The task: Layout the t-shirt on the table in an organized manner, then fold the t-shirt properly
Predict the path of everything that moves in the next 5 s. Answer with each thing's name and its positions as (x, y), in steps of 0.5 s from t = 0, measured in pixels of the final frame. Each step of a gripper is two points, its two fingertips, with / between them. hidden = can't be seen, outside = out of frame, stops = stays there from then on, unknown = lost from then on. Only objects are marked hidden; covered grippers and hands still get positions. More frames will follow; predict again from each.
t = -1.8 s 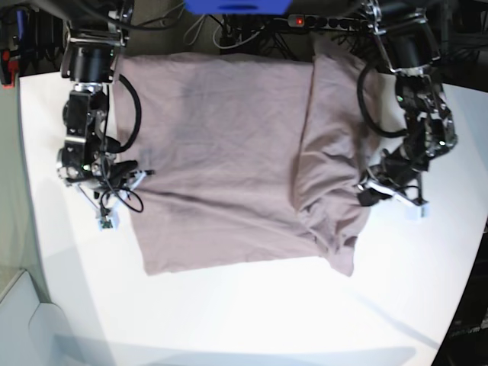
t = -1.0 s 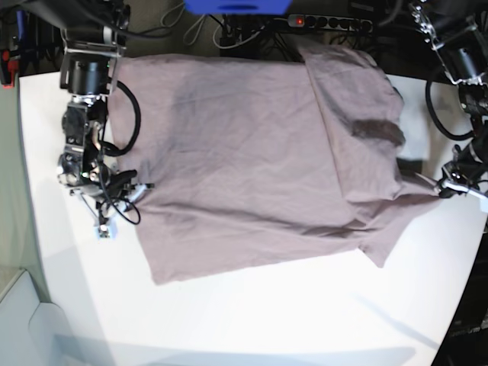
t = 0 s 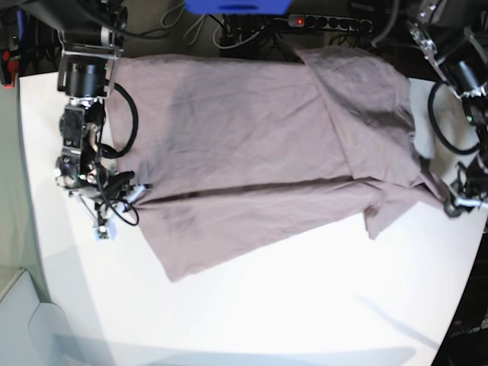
robot's left gripper: (456, 209)/(449, 215) (464, 247)/(448, 260) (372, 205)/(371, 205) (353, 150)/(353, 150) (400, 142)/(400, 142) (431, 131)/(431, 131) (435, 130)/(435, 130) (428, 142)/(428, 142) (431, 162)/(431, 162) (402, 135)/(402, 135) (398, 130)/(398, 130)
robot's right gripper: (128, 199)/(128, 199) (128, 199)/(128, 199) (126, 199)/(125, 199) (125, 200)/(125, 200) (116, 200)/(115, 200) (87, 194)/(86, 194) (73, 211)/(72, 211) (186, 202)/(185, 203) (211, 218)/(210, 219) (170, 250)/(170, 250) (127, 272)/(126, 272)

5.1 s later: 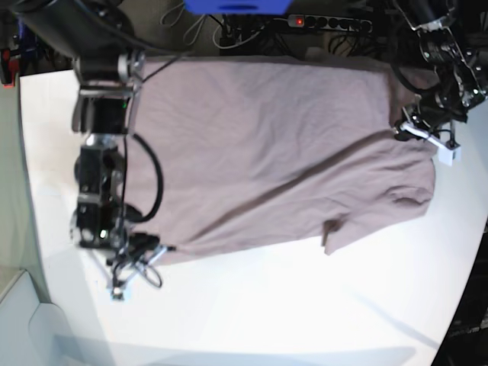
mauve t-shirt: (255, 151) (259, 154) (263, 159) (254, 163) (244, 167) (258, 172) (271, 174) (271, 174) (279, 179) (294, 185) (310, 179)
robot's left gripper: (398, 138)/(398, 138) (399, 171)/(399, 171) (400, 206)/(400, 206) (408, 232)/(407, 232) (376, 136)/(376, 136) (401, 180)/(401, 180) (417, 251)/(417, 251) (403, 156)/(403, 156) (401, 183)/(401, 183) (390, 222)/(390, 222) (431, 254)/(431, 254)
robot's right gripper: (141, 262)/(140, 262) (186, 172)/(185, 172) (190, 182)/(189, 183) (160, 209)/(159, 209) (149, 216)/(148, 216) (134, 185)/(133, 185) (129, 176)/(129, 176) (123, 162)/(122, 162) (142, 158)/(141, 159) (230, 136)/(229, 136) (251, 132)/(250, 133)

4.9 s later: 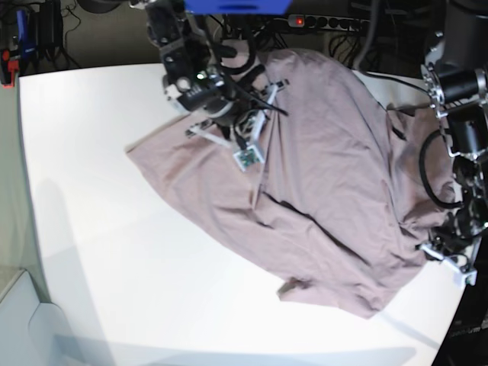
mauve t-shirt: (309, 178) (314, 181) (314, 181) (330, 181) (356, 180) (366, 180) (366, 180) (368, 182) (371, 183) (371, 183) (363, 183)
robot's left gripper: (425, 257)/(425, 257) (312, 196)/(312, 196) (300, 144)/(300, 144) (325, 140)/(325, 140) (411, 163)/(411, 163) (422, 203)/(422, 203) (321, 137)/(320, 137) (369, 137)/(369, 137) (372, 132)/(372, 132) (369, 130)/(369, 130) (367, 151)/(367, 151)
robot's right gripper: (260, 127)/(259, 128) (192, 150)/(191, 151) (170, 165)/(169, 165) (171, 164)/(170, 165) (172, 162)/(171, 162) (173, 161)/(172, 162) (171, 177)/(170, 177) (233, 213)/(232, 213) (289, 218)/(288, 219) (289, 198)/(288, 198) (233, 186)/(233, 186)

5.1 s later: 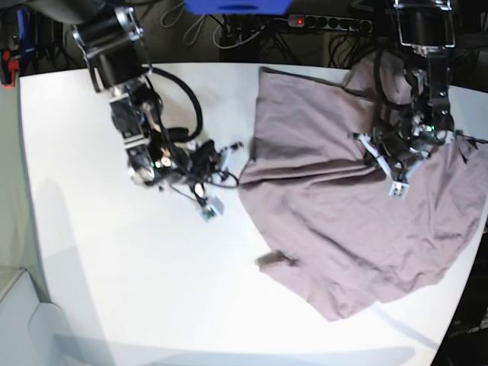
mauve t-shirt: (361, 183) (364, 186) (364, 186) (364, 186) (336, 185) (303, 185) (295, 187) (306, 189) (347, 194) stops
robot's left gripper: (366, 157)/(366, 157) (373, 174)/(373, 174) (418, 180)/(418, 180) (449, 140)/(449, 140) (444, 157)/(444, 157) (363, 172)/(362, 172) (297, 128)/(296, 128) (356, 147)/(356, 147) (449, 178)/(449, 178) (402, 164)/(402, 164) (376, 142)/(376, 142)
robot's right gripper: (224, 174)/(223, 174) (220, 160)/(219, 160) (263, 239)/(263, 239) (273, 229)/(273, 229) (236, 229)/(236, 229) (165, 229)/(164, 229) (162, 228)/(161, 228) (167, 238)/(166, 238) (174, 240)/(173, 240) (232, 250)/(231, 250) (209, 230)/(208, 230)

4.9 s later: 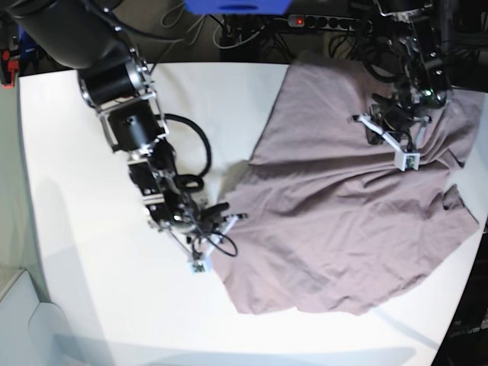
mauve t-shirt: (349, 192) (336, 195) (328, 197) (327, 197) (322, 198) (311, 197) (307, 197) (310, 195) (318, 190) (304, 184) (271, 174)
robot's left gripper: (370, 139)/(370, 139) (389, 175)/(388, 175) (419, 236)/(419, 236) (363, 152)/(363, 152) (359, 147)/(359, 147) (388, 194)/(388, 194) (416, 244)/(416, 244) (398, 166)/(397, 166) (441, 157)/(440, 157) (465, 179)/(465, 179) (410, 180)/(410, 180)
robot's right gripper: (218, 233)/(217, 233) (196, 176)/(195, 176) (212, 141)/(211, 142) (191, 203)/(190, 203) (197, 221)/(197, 221) (174, 144)/(173, 145) (182, 128)/(181, 129) (177, 235)/(176, 236) (223, 217)/(223, 217) (146, 185)/(145, 185) (90, 196)/(89, 196)

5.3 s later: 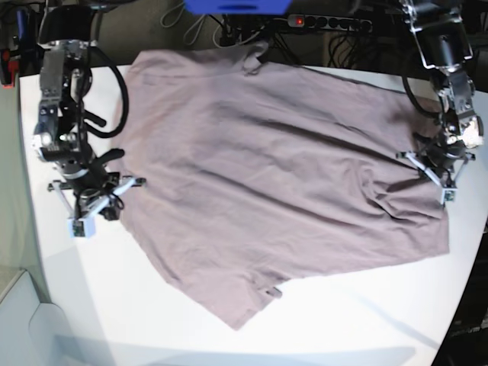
mauve t-shirt: (270, 172) (278, 172) (286, 171) (291, 171) (294, 172) (279, 183) (265, 194) (250, 204) (252, 201) (253, 200) (257, 196)
robot's left gripper: (420, 171)/(420, 171) (433, 129)/(433, 129) (449, 112)/(449, 112) (440, 126)/(440, 126) (443, 125)/(443, 125) (424, 174)/(424, 174) (399, 207)/(399, 207) (400, 198)/(400, 198) (438, 224)/(438, 224) (409, 162)/(409, 162) (429, 155)/(429, 155)
robot's right gripper: (116, 218)/(115, 218) (151, 231)/(151, 231) (169, 230)/(168, 230) (141, 239)/(140, 239) (175, 156)/(175, 156) (166, 195)/(165, 195) (119, 220)/(118, 219) (130, 173)/(129, 173) (139, 195)/(138, 195) (150, 251)/(149, 251) (111, 245)/(110, 245)

